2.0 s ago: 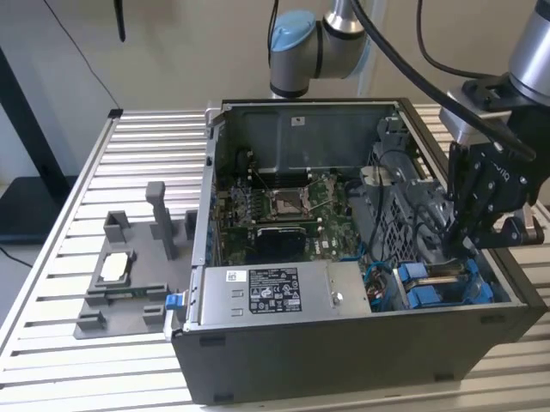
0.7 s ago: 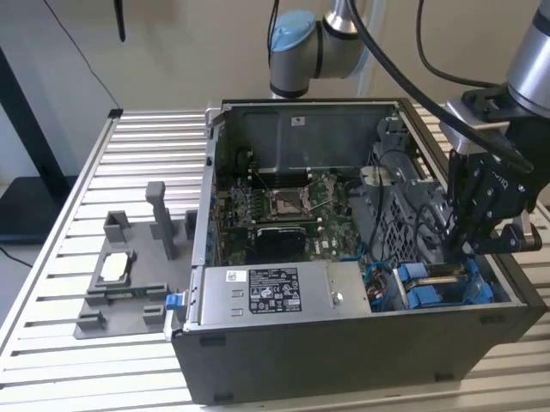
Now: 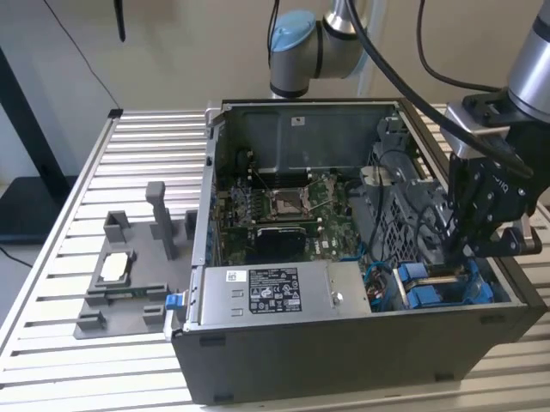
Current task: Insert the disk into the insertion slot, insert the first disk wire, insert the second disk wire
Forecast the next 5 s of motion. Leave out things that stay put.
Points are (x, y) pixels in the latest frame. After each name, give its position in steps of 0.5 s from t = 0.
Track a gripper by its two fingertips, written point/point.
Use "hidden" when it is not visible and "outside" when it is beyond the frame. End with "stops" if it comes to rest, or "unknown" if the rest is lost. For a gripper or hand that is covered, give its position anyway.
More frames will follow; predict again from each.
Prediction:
black two-finger gripper: (450, 264)/(447, 257) (450, 265)/(447, 259) (450, 266)/(447, 260) (449, 266)/(446, 260) (449, 267)/(446, 261) (449, 268)/(445, 262) (449, 270)/(445, 262) (454, 266)/(447, 252) (458, 260)/(450, 243) (466, 250)/(457, 233) (471, 241)/(462, 225)

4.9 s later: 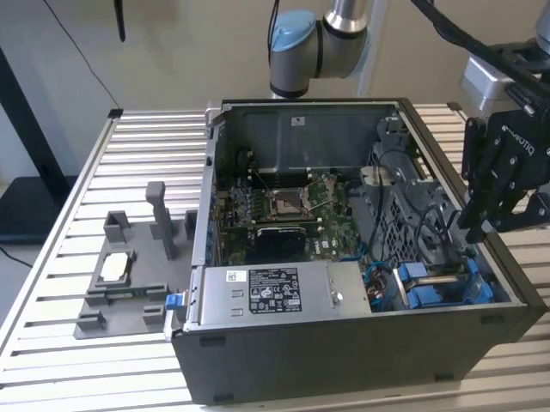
black two-finger gripper: (471, 242)/(462, 226) (473, 237)/(463, 222) (475, 234)/(465, 220) (477, 233)/(467, 218) (478, 231)/(468, 216) (479, 229)/(469, 214) (478, 228)/(469, 214) (477, 227)/(469, 213) (476, 226)/(469, 213) stops

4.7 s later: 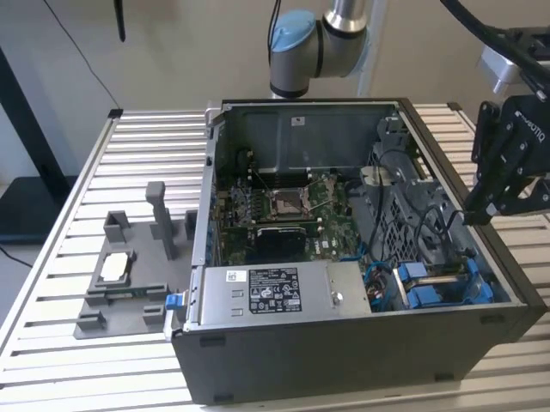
black disk data cable connector: (467, 219) (467, 219) (467, 219) (467, 219) (467, 219) (467, 219) (465, 220) (460, 217) (452, 212) (445, 205) (442, 202)
black two-finger gripper: (473, 225)/(468, 213) (472, 225)/(467, 212) (471, 225)/(466, 213) (469, 224)/(467, 216) (469, 224)/(467, 217) (469, 224)/(466, 217) (466, 225)/(464, 218) (461, 222)/(458, 215) (454, 217)/(451, 210) (447, 209)/(444, 203) (443, 206)/(441, 199)

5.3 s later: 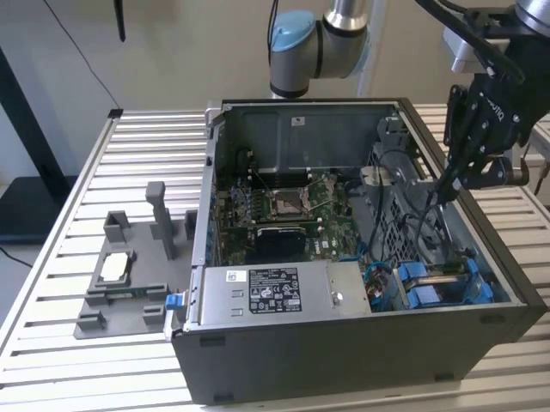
black disk data cable connector: (440, 200) (439, 206) (436, 212) (431, 216) (428, 218) (428, 218) (429, 222) (431, 227) (432, 232) (434, 238) (437, 245)
black two-finger gripper: (441, 203)/(438, 197) (439, 211)/(437, 204) (437, 216)/(434, 209) (432, 219)/(429, 212) (429, 221)/(426, 214) (429, 221)/(426, 214) (430, 225)/(428, 218) (432, 230)/(429, 223) (433, 235)/(431, 228) (436, 241)/(433, 234) (438, 247)/(436, 240)

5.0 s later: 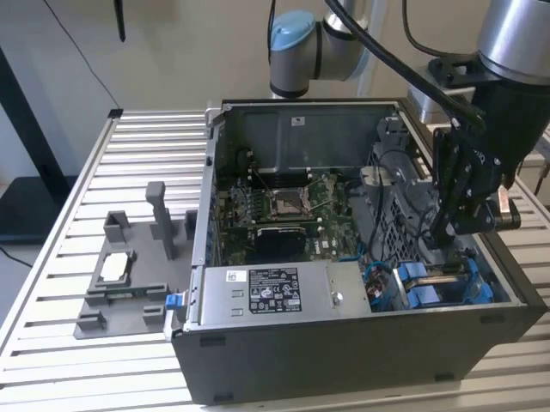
black disk data cable connector: (437, 245) (438, 250) (438, 252) (438, 254) (438, 256) (438, 258) (438, 260) stops
black two-finger gripper: (438, 247)/(436, 240) (440, 252)/(437, 245) (439, 254)/(436, 247) (439, 255)/(436, 248) (439, 257)/(437, 251) (439, 259)/(437, 253) (439, 261)/(437, 255) (439, 262)/(437, 256) stops

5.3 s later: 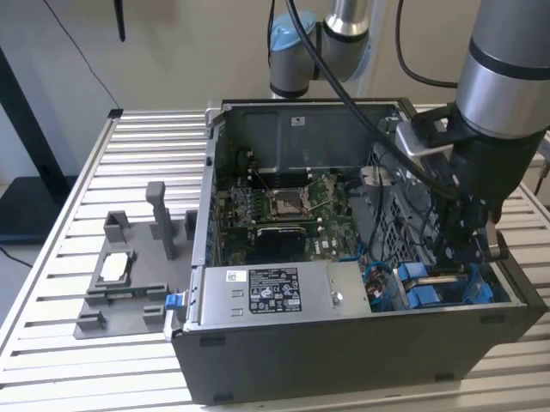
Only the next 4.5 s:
black two-finger gripper: (439, 266)/(437, 260) (439, 267)/(437, 261) (439, 268)/(436, 262) (438, 269)/(436, 263) (438, 269)/(436, 263) (438, 270)/(436, 264) (439, 272)/(436, 262) (440, 273)/(436, 258) (441, 269)/(437, 253) (445, 262)/(440, 245)

